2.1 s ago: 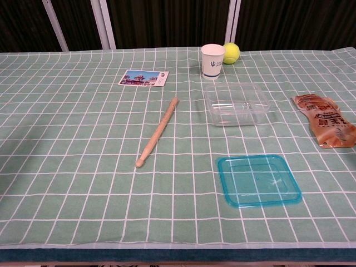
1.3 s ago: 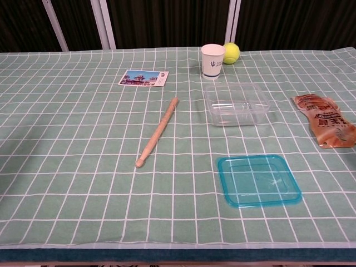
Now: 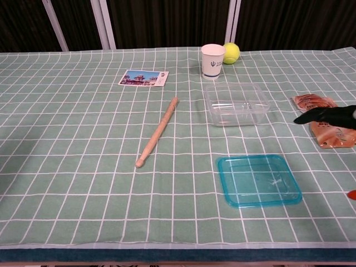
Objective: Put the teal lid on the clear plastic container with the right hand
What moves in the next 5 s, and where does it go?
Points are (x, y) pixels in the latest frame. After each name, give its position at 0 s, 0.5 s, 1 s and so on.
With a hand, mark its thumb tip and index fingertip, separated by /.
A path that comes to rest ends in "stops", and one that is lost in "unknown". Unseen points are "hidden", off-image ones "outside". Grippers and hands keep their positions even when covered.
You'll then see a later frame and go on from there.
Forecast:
right robot hand: (348, 195)/(294, 121) (293, 204)/(249, 138) (279, 205)/(240, 145) (274, 210)/(235, 149) (270, 211)/(230, 150) (265, 207)/(228, 148) (263, 205)/(227, 147) (264, 205)/(228, 147) (265, 207)/(229, 149) (263, 206)/(228, 148) (266, 205)/(230, 148)

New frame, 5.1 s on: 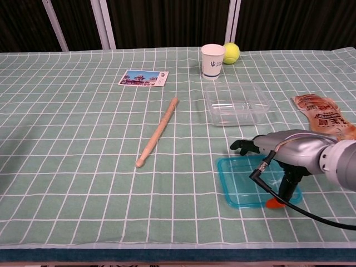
teal plastic lid: (259, 181) (259, 181) (258, 181) (257, 180) (254, 176) (256, 173) (264, 160) (284, 122) (274, 82) (250, 74) (237, 78)
right robot hand: (266, 205)/(230, 148) (265, 206)/(230, 149) (265, 207)/(230, 149) (263, 206)/(229, 148) (260, 201)/(228, 143) (262, 198)/(228, 139) (271, 186)/(234, 126) (291, 147)/(251, 88) (280, 103)/(247, 48) (253, 91)/(226, 47) (240, 94)/(214, 54)

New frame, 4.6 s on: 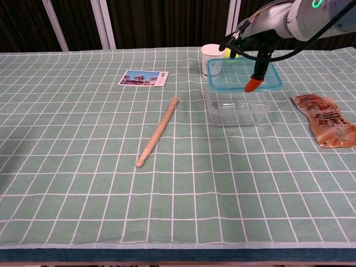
teal plastic lid: (243, 75) (235, 79) (231, 82) (233, 88) (234, 92) (234, 93) (235, 95) stops
right robot hand: (246, 91)/(220, 49) (238, 95)/(212, 56) (235, 98)/(208, 60) (236, 103)/(210, 65) (237, 107)/(212, 70) (237, 108)/(213, 71) (238, 110)/(213, 72) stops

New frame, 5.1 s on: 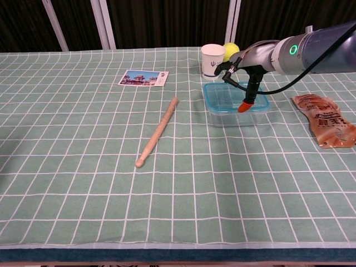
right robot hand: (239, 112)/(215, 75) (240, 112)/(216, 75) (240, 108)/(217, 75) (243, 105)/(220, 72) (242, 90)/(224, 67) (239, 71)/(230, 66) (225, 77)/(224, 76) (217, 85)/(217, 83) (212, 91)/(212, 89) (210, 96)/(210, 94) (211, 100)/(212, 98)

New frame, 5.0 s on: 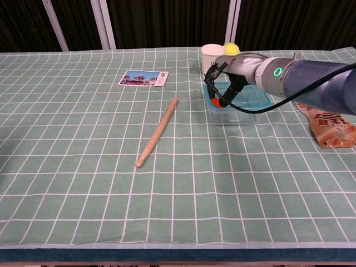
right robot hand: (211, 100)/(212, 98) (214, 106)/(215, 104) (215, 106)/(216, 104) (235, 66)/(236, 64) (244, 75)/(246, 73) (247, 81)/(248, 80) (248, 85)/(248, 83) (250, 86)/(250, 85) (251, 88)/(252, 86) (250, 89)/(251, 88) (249, 90)/(250, 89)

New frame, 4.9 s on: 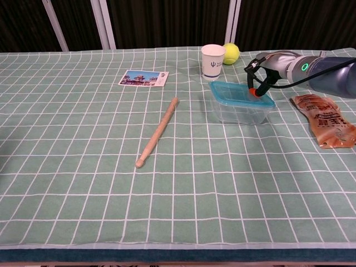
teal plastic lid: (242, 95) (242, 95) (242, 96) (240, 97) (240, 97) (240, 97) (240, 97) (240, 98) (240, 98) (239, 99) (238, 101)
right robot hand: (249, 90)/(250, 88) (249, 91)/(250, 89) (250, 88)/(251, 86) (258, 66)/(259, 64) (268, 90)/(269, 88) (264, 97)/(266, 95) (260, 100)/(261, 98) (257, 102)/(258, 101) (258, 104)/(259, 102) (260, 102)/(261, 100) (263, 98)/(264, 97)

